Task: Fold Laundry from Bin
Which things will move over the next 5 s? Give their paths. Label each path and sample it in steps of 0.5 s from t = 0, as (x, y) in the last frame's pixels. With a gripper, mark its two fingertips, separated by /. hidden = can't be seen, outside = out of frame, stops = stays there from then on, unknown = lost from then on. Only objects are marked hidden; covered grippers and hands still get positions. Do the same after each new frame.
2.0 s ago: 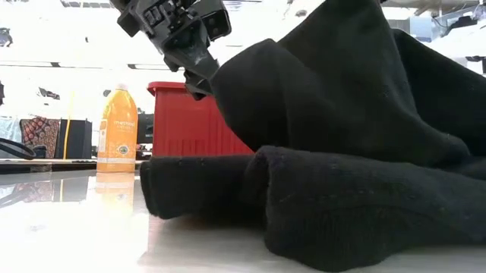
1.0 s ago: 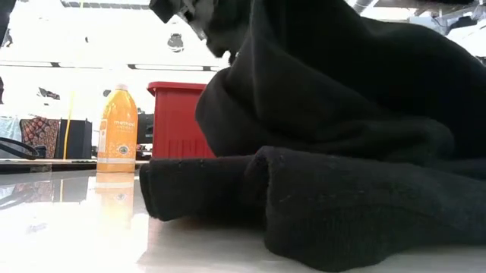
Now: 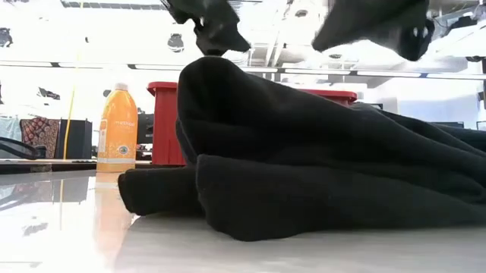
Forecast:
black garment: (300, 165) (303, 168) (304, 170) (299, 173) (294, 175) (292, 175) (292, 175) (271, 173) (313, 85) (380, 74) (398, 96)
robot's left gripper: (247, 53)/(239, 32) (269, 4)/outside (206, 162)/(227, 126) (191, 98)/(200, 51) (172, 71)/(181, 35) (141, 156)/(168, 115) (186, 200)/(220, 154) (205, 190)/(217, 177) (266, 34)/(267, 30) (324, 22)/(325, 20) (353, 81)/(354, 79)
robot's right gripper: (303, 54)/(304, 55) (286, 120)/(286, 120) (277, 156)/(278, 156) (270, 126)/(270, 126) (339, 63)/(346, 80) (351, 160)/(393, 191) (333, 179)/(374, 206) (318, 178)/(329, 190) (309, 33)/(309, 37) (379, 43)/(379, 44) (418, 98)/(419, 98)

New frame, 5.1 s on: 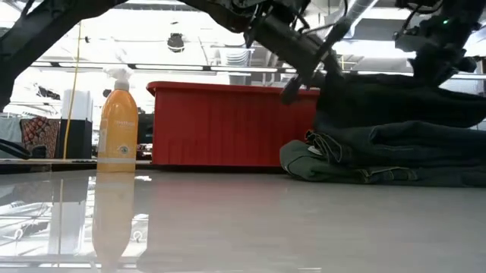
black garment: (399, 102) (393, 111) (393, 111) (393, 115) (389, 108) (392, 113) stops
robot's left gripper: (348, 86)/(350, 83) (325, 102)/(335, 92) (304, 74)/(312, 62) (313, 27)/(319, 11) (297, 29)/(303, 15) (282, 40)/(286, 30) (272, 49)/(275, 39) (252, 45)/(255, 37) (238, 36)/(240, 29) (244, 61)/(249, 56) (258, 61)/(261, 52)
robot's right gripper: (418, 106)/(420, 106) (410, 84)/(425, 86) (344, 84)/(354, 87) (364, 140)/(366, 140) (340, 74)/(342, 74) (353, 119)/(356, 119) (355, 106)/(363, 108) (361, 60)/(374, 68) (340, 48)/(352, 59) (312, 53)/(320, 63) (323, 61)/(331, 76)

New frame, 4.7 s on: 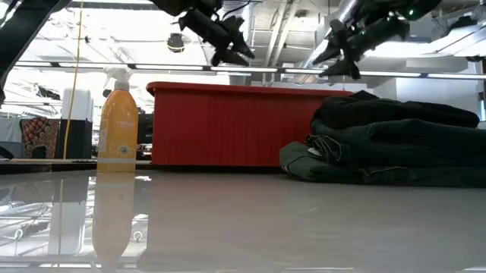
black garment: (393, 113) (393, 113) (393, 113) (350, 112) (307, 110) (294, 107) (296, 107) (296, 107) (308, 109) (300, 109) (296, 94)
dark blue jeans: (406, 144) (406, 144) (406, 144) (361, 143) (316, 143) (306, 143) (308, 143) (308, 143) (319, 143) (308, 144) (303, 136)
green pants: (389, 168) (389, 168) (389, 168) (340, 169) (292, 170) (284, 170) (285, 170) (286, 170) (296, 170) (291, 168) (287, 163)
robot's left gripper: (248, 62)/(254, 56) (262, 69)/(264, 59) (276, 121)/(284, 105) (274, 152)/(292, 132) (220, 136)/(235, 118) (210, 139)/(226, 118) (212, 130)/(229, 110) (175, 162)/(197, 149) (207, 180)/(228, 163) (213, 184)/(234, 166) (241, 172)/(251, 159)
robot's right gripper: (311, 63)/(318, 75) (361, 61)/(375, 74) (424, 116)/(449, 121) (403, 149)/(427, 156) (341, 144)/(360, 159) (365, 129)/(387, 140) (370, 151)/(393, 163) (376, 154)/(400, 165) (364, 169)/(388, 184) (334, 184)/(351, 197) (319, 177)/(321, 179)

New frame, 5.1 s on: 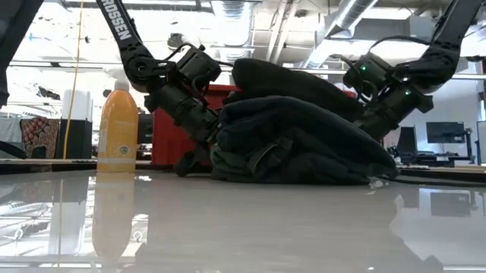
black garment: (296, 90) (302, 47) (303, 10) (276, 7) (250, 48) (241, 75) hidden hidden hidden hidden hidden
dark blue jeans: (302, 133) (313, 87) (308, 32) (277, 24) (252, 64) hidden hidden hidden hidden hidden hidden
green pants: (287, 162) (296, 133) (291, 66) (271, 49) (252, 79) hidden hidden hidden hidden hidden hidden
robot's left gripper: (245, 165)/(252, 156) (264, 131)/(267, 125) (272, 58)/(272, 52) (255, 30)/(256, 26) (234, 103)/(236, 100) (211, 129)/(214, 127) (192, 120)/(200, 119) (204, 80)/(209, 79) (229, 110)/(231, 110) (231, 110)/(231, 110) (229, 57)/(229, 57)
robot's right gripper: (316, 172)/(318, 174) (320, 134)/(322, 137) (315, 62)/(316, 65) (287, 37)/(288, 39) (262, 95)/(263, 97) (270, 123)/(271, 125) (283, 143)/(285, 143) (285, 141)/(288, 142) (285, 129)/(288, 130) (295, 114)/(304, 115) (293, 56)/(300, 61)

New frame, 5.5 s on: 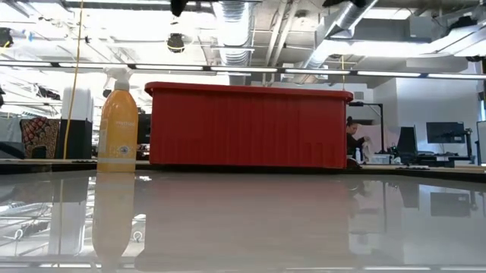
robot's left gripper: (221, 3)/(221, 3) (192, 15)/(192, 15) (174, 36)/(174, 36) (136, 37)/(136, 37) (129, 45)/(129, 45) (129, 71)/(129, 71) (129, 77)/(129, 77) stops
robot's right gripper: outside/(323, 11) outside/(343, 4) (344, 21)/(338, 35) (373, 66)/(372, 67) (379, 84)/(379, 84) (377, 86)/(376, 88) stops

